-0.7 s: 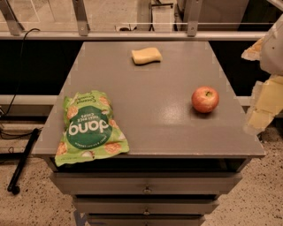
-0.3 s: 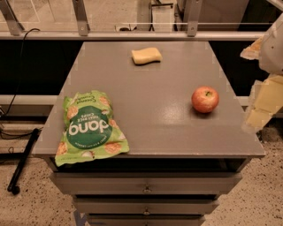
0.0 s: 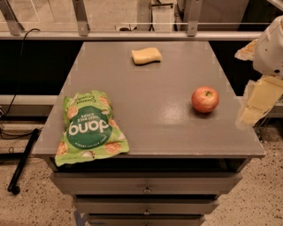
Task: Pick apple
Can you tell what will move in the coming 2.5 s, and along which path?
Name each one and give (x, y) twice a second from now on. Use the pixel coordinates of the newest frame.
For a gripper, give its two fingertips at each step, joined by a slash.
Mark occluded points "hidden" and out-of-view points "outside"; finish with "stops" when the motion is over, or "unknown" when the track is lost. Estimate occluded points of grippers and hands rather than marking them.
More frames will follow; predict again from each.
robot gripper: (241, 127)/(235, 56) (232, 119)/(230, 57) (223, 121)/(223, 67) (219, 125)/(219, 73) (210, 122)/(210, 81) (199, 117)/(200, 89)

